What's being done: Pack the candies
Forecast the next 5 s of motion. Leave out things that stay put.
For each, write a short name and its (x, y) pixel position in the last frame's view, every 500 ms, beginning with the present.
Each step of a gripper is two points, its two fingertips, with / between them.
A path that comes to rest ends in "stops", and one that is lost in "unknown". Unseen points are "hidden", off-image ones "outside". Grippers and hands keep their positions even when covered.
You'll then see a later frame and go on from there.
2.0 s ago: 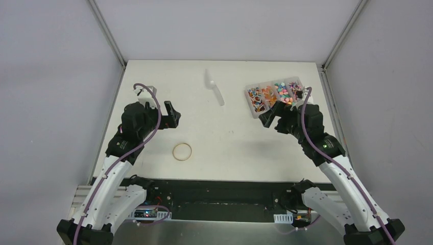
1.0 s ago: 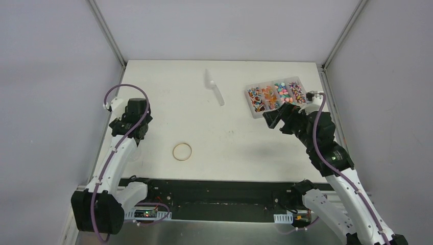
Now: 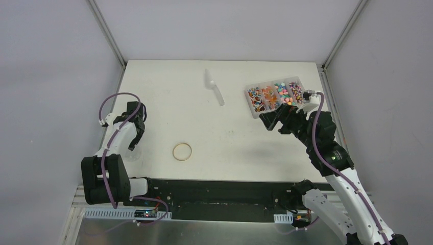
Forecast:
clear round jar: (133, 153) (132, 151) (161, 121) (212, 127) (222, 133) stops
robot's left gripper: (128, 147)/(133, 139) (128, 139)/(129, 138) (168, 110)/(168, 110) (223, 124)/(223, 124) (226, 127)/(234, 130) (191, 91)/(210, 91) (159, 100)/(181, 99) (155, 108)/(177, 108) (150, 106)/(172, 106) stops
robot's right gripper: (261, 115)/(277, 116) (261, 115)/(277, 116) (268, 113)/(284, 117) (271, 111)/(286, 118) (271, 111)/(286, 118) (258, 112)/(271, 116) (238, 106)/(251, 108) (222, 98)/(232, 97) (216, 101)/(225, 99) (217, 103)/(225, 100) (220, 102)/(223, 101)

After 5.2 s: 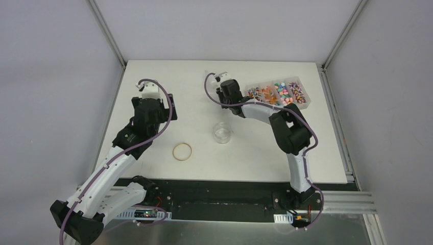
clear plastic scoop: (215, 86) (213, 82) (209, 95) (211, 99) (211, 102) (210, 103) (207, 104) (201, 103) (194, 98) stops
robot's left gripper: (150, 106)/(172, 105) (174, 100)/(192, 99) (189, 94)/(205, 91) (195, 92)/(206, 89) (200, 94)/(207, 91) (200, 95)/(205, 92) (200, 96)/(205, 95) (195, 97)/(197, 97) (187, 93)/(187, 93) stops
robot's right gripper: (222, 100)/(225, 99) (228, 97)/(231, 96) (225, 115)/(228, 113) (226, 118)/(229, 115) (226, 119)/(229, 117) (225, 121)/(228, 117) (223, 120)/(235, 111) (220, 110)/(226, 107) (214, 103)/(217, 100) (211, 98)/(213, 97) (209, 100)/(210, 99)

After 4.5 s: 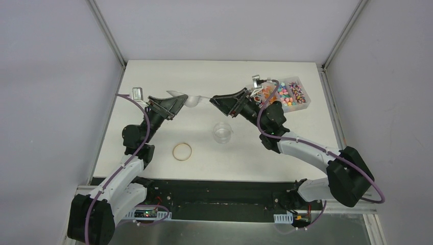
clear plastic scoop: (192, 99) (193, 100) (215, 89) (253, 85) (279, 91) (281, 96) (279, 98) (276, 99) stops
robot's left gripper: (186, 95)/(186, 95) (186, 96)/(185, 96) (180, 97)/(186, 97) (175, 96)/(191, 97) (170, 106)/(188, 108) (166, 106)/(184, 107) stops
robot's right gripper: (210, 99)/(213, 97) (209, 100)/(210, 99) (230, 92)/(232, 91) (262, 83)/(267, 82) (283, 84)/(288, 84) (282, 91)/(286, 90) (280, 95)/(284, 94) (278, 99)/(282, 97) (277, 102)/(281, 101) (277, 105)/(281, 104) (277, 110)/(281, 109)

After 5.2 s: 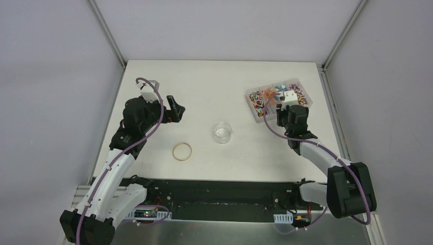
clear plastic scoop: (275, 102) (277, 104) (279, 105) (275, 101) (264, 97) (250, 108) (242, 122) (239, 130) (237, 129) (239, 126) (253, 108)
robot's right gripper: (279, 112)/(283, 111) (281, 112)/(285, 112) (282, 111)/(287, 111) (281, 110)/(286, 109) (272, 109)/(276, 107) (260, 115)/(262, 111) (254, 128)/(255, 124) (251, 134)/(252, 129) (249, 133)/(249, 128) (249, 131)/(250, 127) (255, 110)/(258, 105)

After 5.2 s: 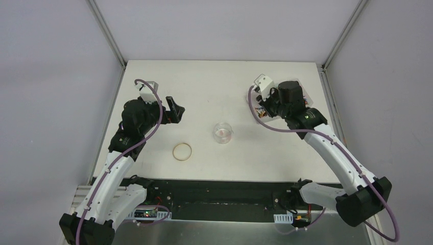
clear plastic scoop: (259, 99) (274, 102) (275, 101) (274, 102) (274, 103) (275, 103) (275, 102) (277, 102) (279, 103) (280, 100) (279, 94)
robot's right gripper: (263, 103)/(267, 100) (280, 103)/(284, 101) (284, 105)/(288, 103) (281, 104)/(285, 103) (281, 108)/(284, 106) (281, 113)/(284, 111) (280, 113)/(284, 112) (281, 115)/(285, 114) (284, 114)/(288, 114) (287, 113)/(291, 112) (285, 108)/(289, 107)

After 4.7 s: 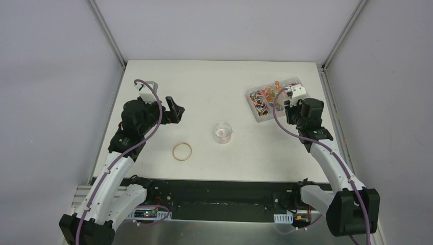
clear plastic scoop: (281, 97) (277, 93) (270, 96) (258, 106) (247, 118) (240, 124) (237, 127) (234, 126) (232, 128) stops
robot's right gripper: (287, 110)/(291, 109) (283, 107)/(287, 106) (280, 109)/(283, 107) (269, 117)/(272, 113) (259, 126)/(261, 122) (256, 130)/(257, 126) stops

